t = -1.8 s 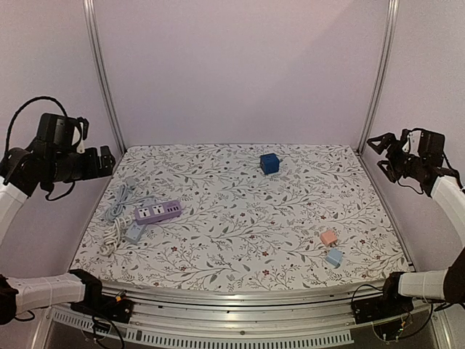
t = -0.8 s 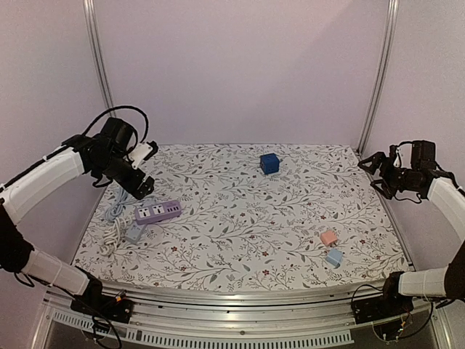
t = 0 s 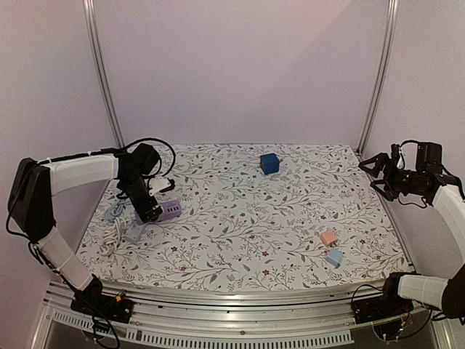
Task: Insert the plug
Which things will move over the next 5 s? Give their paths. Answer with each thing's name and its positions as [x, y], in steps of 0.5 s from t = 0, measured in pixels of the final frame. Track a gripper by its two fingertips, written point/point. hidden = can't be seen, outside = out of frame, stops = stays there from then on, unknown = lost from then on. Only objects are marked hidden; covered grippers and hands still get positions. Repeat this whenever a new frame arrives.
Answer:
purple power strip: [158, 212] [158, 212] [157, 211] [154, 205] [146, 182] [144, 153] [170, 161] [195, 170] [235, 199] [262, 224] [271, 238]
robot's left gripper: [142, 199]/[155, 221] [144, 201]/[154, 220] [145, 203]/[154, 221] [146, 204]/[152, 215] [132, 181]/[141, 193] [119, 147]/[131, 159] [124, 132]/[136, 143] [174, 165]/[184, 177] [219, 195]/[226, 208] [252, 223]/[258, 236] [261, 237]/[266, 250]
robot's right gripper: [360, 165]/[371, 183] [360, 166]/[370, 184] [360, 166]/[371, 184] [361, 167]/[372, 184] [361, 168]/[372, 185] [361, 171]/[371, 189] [362, 175]/[372, 193] [368, 174]/[381, 192] [371, 174]/[384, 192] [370, 177]/[385, 197] [370, 189]/[386, 210]

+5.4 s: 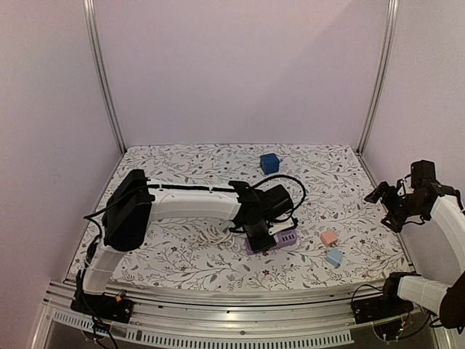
robot's left gripper: [261, 236]/[266, 250] [264, 228]/[273, 250] [252, 198]/[268, 227] [199, 171]/[226, 190] [198, 178]/[226, 193] [200, 179]/[227, 193] [199, 184]/[225, 197] [199, 184]/[226, 197] [199, 184]/[226, 197] [201, 181]/[229, 194] [203, 179]/[231, 191]
robot's right gripper: [366, 198]/[382, 220] [362, 201]/[378, 222] [350, 197]/[369, 215] [326, 202]/[350, 211] [314, 227]/[340, 228] [317, 241]/[343, 242] [319, 239]/[337, 240] [319, 240]/[335, 241] [317, 242]/[334, 242] stops

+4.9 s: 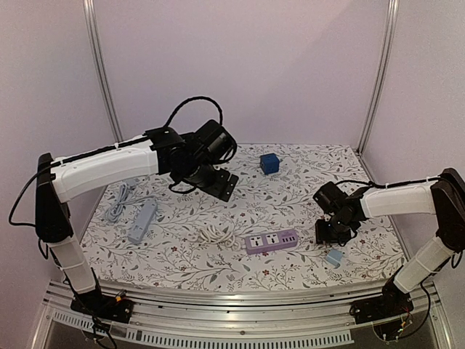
pink plug: [326, 237] [325, 237] [323, 227] [312, 204] [297, 194] [291, 199] [290, 203] [291, 202] [290, 203] [282, 206] [269, 212]
robot's left gripper: [203, 179]/[231, 191] [204, 179]/[232, 192] [205, 179]/[233, 192] [225, 176]/[254, 183] [251, 193]/[277, 191] [271, 200]/[294, 194] [282, 202]/[297, 197] [288, 202]/[301, 196] [290, 202]/[298, 199] [281, 204]/[289, 201] [257, 199]/[264, 203]
robot's right gripper: [317, 240]/[332, 240] [317, 241]/[330, 241] [321, 241]/[333, 241] [307, 195]/[319, 194] [288, 206]/[297, 198] [286, 206]/[294, 196] [283, 210]/[290, 199] [285, 207]/[293, 196] [286, 208]/[294, 196] [289, 212]/[311, 191] [304, 206]/[329, 193]

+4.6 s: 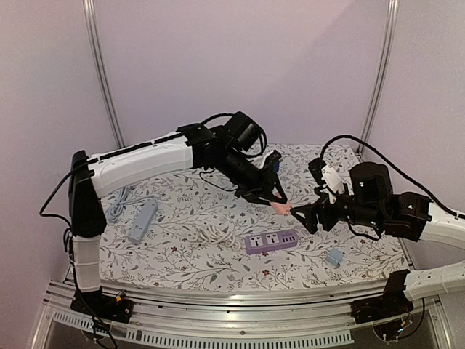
pink plug: [281, 207] [267, 213] [254, 221] [254, 230] stops
robot's left gripper: [277, 203]/[284, 201] [255, 200]/[262, 204] [254, 219]/[257, 226] [253, 228]/[256, 235] [254, 228]/[257, 234] [254, 230]/[256, 237] [253, 230]/[255, 237] [250, 227]/[254, 238] [249, 215]/[259, 242] [254, 189]/[268, 216] [251, 170]/[269, 197]
robot's right gripper: [291, 211]/[314, 191] [304, 207]/[330, 194] [307, 208]/[333, 199] [312, 208]/[337, 203] [309, 209]/[335, 204] [308, 210]/[334, 205] [308, 213]/[336, 209] [316, 219]/[345, 218] [328, 220]/[356, 226] [327, 235]/[356, 242] [325, 246]/[351, 254]

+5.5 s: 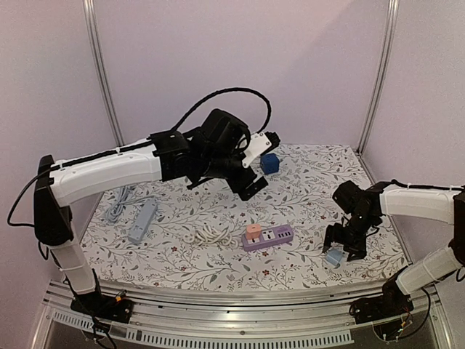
light blue plug: [334, 257] [334, 257] [334, 257] [330, 243] [321, 218] [311, 197] [308, 200] [307, 201] [303, 198] [286, 173] [287, 166]
robot's left gripper: [246, 156]/[265, 185] [245, 163]/[263, 192] [245, 162]/[263, 191] [250, 169]/[266, 199] [258, 177]/[273, 207] [287, 183]/[300, 214] [296, 182]/[306, 210] [300, 191]/[304, 206] [298, 191]/[303, 206] [277, 170]/[285, 184] [279, 159]/[287, 172]
robot's right gripper: [324, 250]/[348, 259] [326, 252]/[343, 258] [329, 253]/[340, 257] [325, 240]/[336, 243] [313, 194]/[323, 198] [304, 192]/[313, 195] [302, 195]/[309, 198] [301, 194]/[308, 197] [297, 189]/[315, 198] [303, 165]/[313, 175] [302, 153]/[301, 167]

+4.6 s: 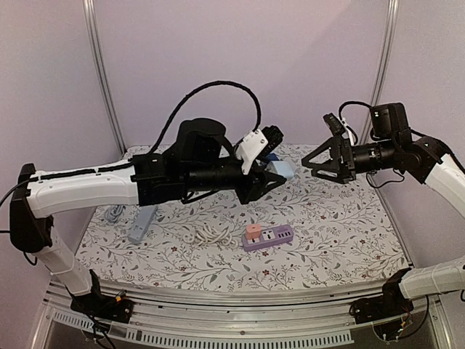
light blue plug: [283, 169] [288, 165] [292, 162] [295, 164] [298, 165] [300, 166] [298, 169] [296, 171] [300, 167] [302, 168] [290, 190]
robot's left gripper: [274, 165]/[283, 179] [280, 158]/[288, 172] [287, 156]/[294, 171] [291, 158]/[297, 173] [293, 160]/[299, 175] [295, 160]/[301, 175] [289, 151]/[303, 182] [263, 157]/[281, 189] [237, 171]/[257, 197] [220, 189]/[239, 212] [213, 192]/[231, 216]
robot's right gripper: [303, 163]/[312, 173] [301, 153]/[299, 168] [301, 158]/[298, 172] [302, 158]/[299, 170] [302, 160]/[298, 173] [300, 164]/[297, 173] [298, 168]/[296, 175] [294, 168]/[294, 172] [297, 169]/[299, 168] [304, 172]/[306, 166] [288, 198]/[290, 190]

